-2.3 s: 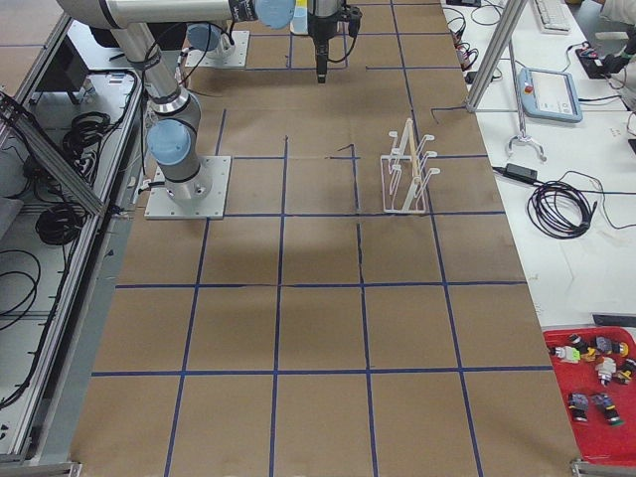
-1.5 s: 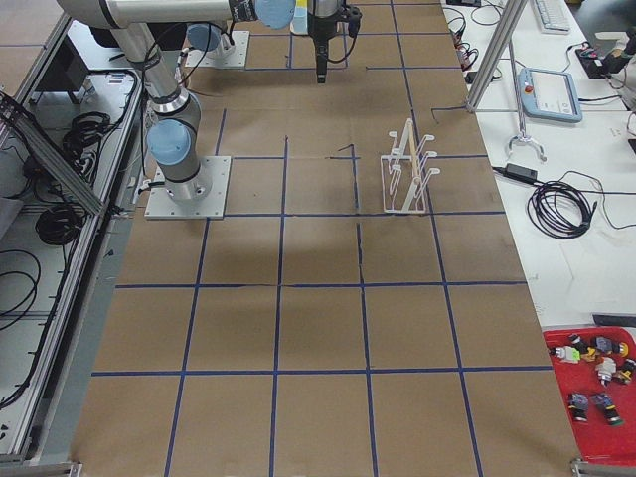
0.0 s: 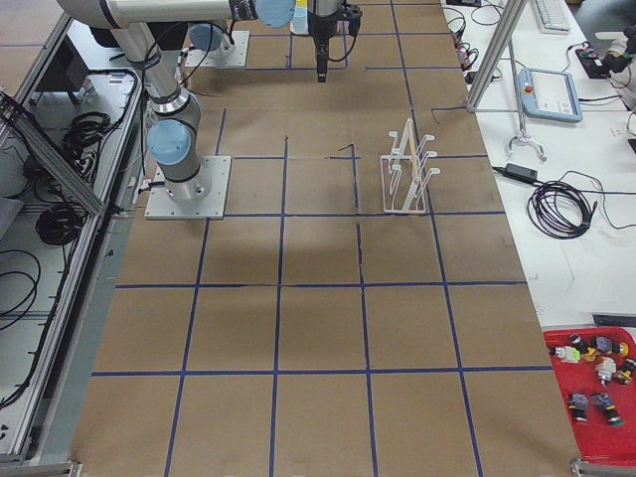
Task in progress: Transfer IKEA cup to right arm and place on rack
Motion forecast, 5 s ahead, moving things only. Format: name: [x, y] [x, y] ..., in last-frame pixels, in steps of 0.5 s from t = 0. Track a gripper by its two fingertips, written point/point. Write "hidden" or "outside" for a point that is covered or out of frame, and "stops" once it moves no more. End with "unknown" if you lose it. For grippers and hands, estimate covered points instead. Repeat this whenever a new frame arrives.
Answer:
robot's left gripper: outside outside outside outside/[329, 11] [329, 10]/[330, 21] [330, 13]/[331, 23] [331, 16]/[332, 26] [333, 18]/[334, 23] [336, 16]/[336, 17] [339, 1]/[339, 1] outside

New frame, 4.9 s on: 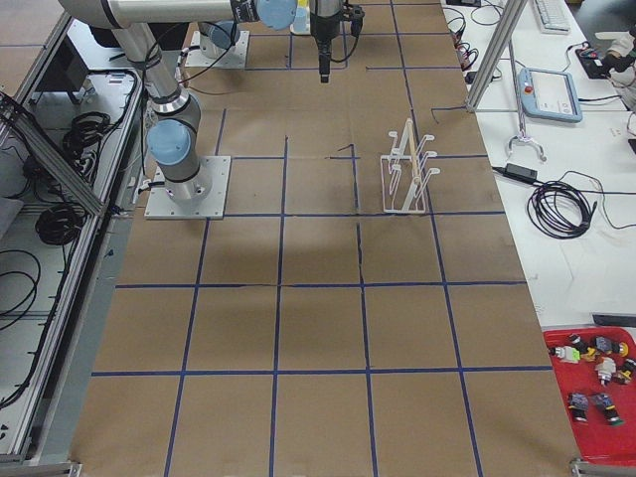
white cup: hidden hidden hidden [379, 3] [376, 8] [372, 19] [367, 30] stops
robot's left gripper: outside outside outside outside [362, 8]/[362, 8] [353, 19]/[353, 19] [359, 24]/[358, 24] stops
robot's right gripper: [327, 62]/[326, 82] [355, 52]/[351, 73] [369, 38]/[362, 64] [374, 29]/[362, 58] [374, 20]/[360, 50] [373, 15]/[358, 42] [374, 22]/[359, 47] [381, 32]/[366, 55] [376, 35]/[359, 54] [372, 34]/[354, 53] [372, 32]/[354, 51]

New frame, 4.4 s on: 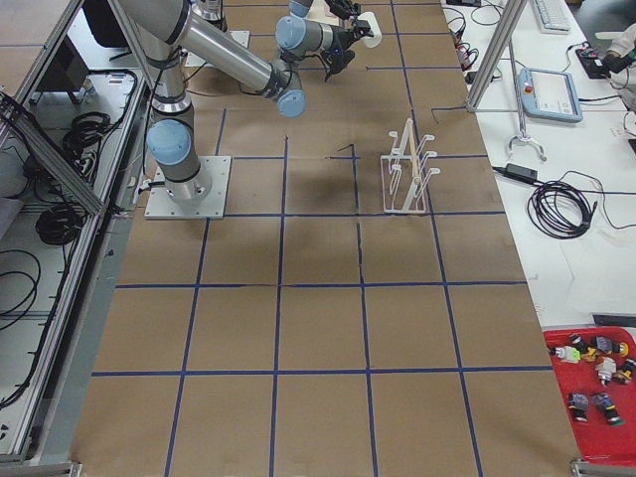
robot's left gripper: [361, 26]/[361, 26] [359, 28]/[358, 28] [358, 28]/[357, 28] [358, 28]/[357, 28] [358, 27]/[357, 27] [358, 27]/[357, 27] [359, 27]/[357, 27] [359, 26]/[357, 26] [363, 24]/[351, 23] [368, 9]/[353, 7] [374, 2]/outside
robot's right gripper: [373, 36]/[355, 54] [371, 32]/[354, 51] [373, 31]/[355, 50] [378, 30]/[360, 48] [379, 31]/[361, 49] [380, 30]/[363, 48] [381, 28]/[366, 45] stops

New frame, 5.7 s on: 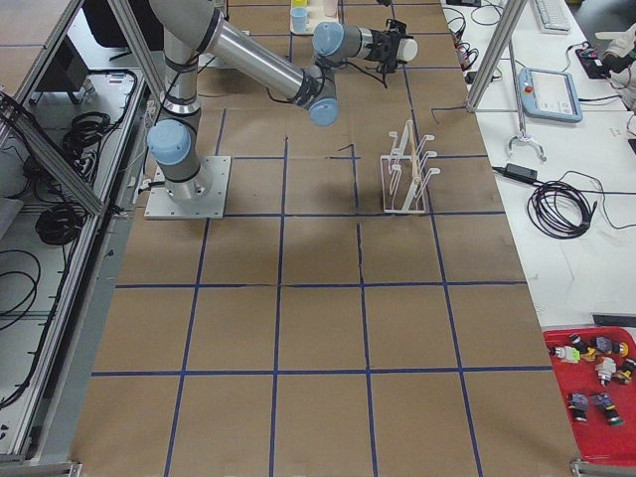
white cup: [404, 49] [422, 71] [439, 93] [449, 110] [445, 118] [439, 129] [431, 141] [425, 149] stops
robot's left gripper: [391, 8]/[386, 5] [388, 19]/[390, 24] [365, 0]/[368, 10] outside outside outside outside outside outside outside/[301, 7] [298, 9]/[299, 20]
robot's right gripper: [415, 44]/[411, 66] [434, 72]/[438, 92] [452, 83]/[459, 99] [455, 100]/[463, 115] [451, 109]/[458, 124] [446, 115]/[452, 131] [443, 119]/[449, 134] [440, 115]/[448, 137] [441, 112]/[450, 133] [443, 89]/[453, 110] [428, 50]/[440, 70]

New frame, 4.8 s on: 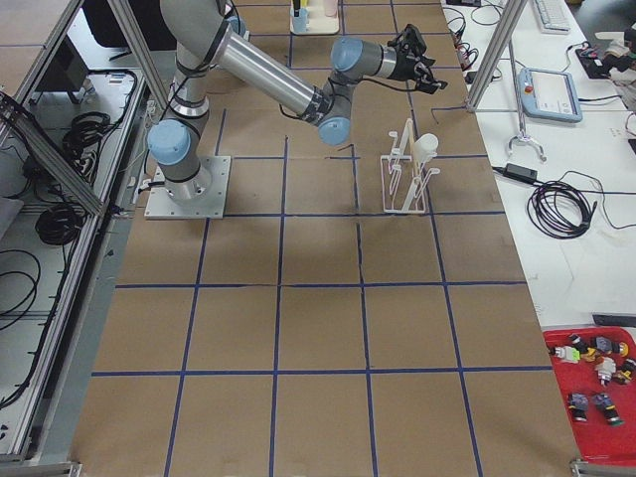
light blue cup: [299, 20] [299, 20] [299, 20] [302, 15] [307, 7] hidden hidden hidden hidden hidden hidden
robot's left gripper: [298, 5]/[299, 16] [299, 12]/[300, 23] [299, 16]/[300, 26] [299, 18]/[300, 25] [304, 14]/[304, 14] outside outside outside outside outside outside
robot's right gripper: [438, 69]/[449, 90] [414, 30]/[427, 51] [413, 20]/[415, 50] [415, 22]/[407, 53] [415, 24]/[406, 54] [416, 24]/[408, 54] [417, 25]/[408, 54] [417, 27]/[408, 56] [417, 30]/[408, 58] [405, 31]/[392, 57] [390, 36]/[377, 62]

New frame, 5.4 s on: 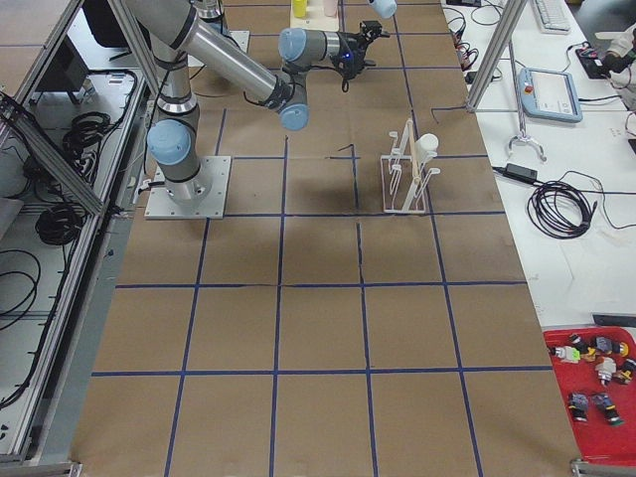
light blue cup: [383, 4] [383, 17] [384, 30] [384, 36] stops
robot's left gripper: [377, 9]/[376, 9] [382, 20]/[382, 20] [378, 33]/[378, 33] stops

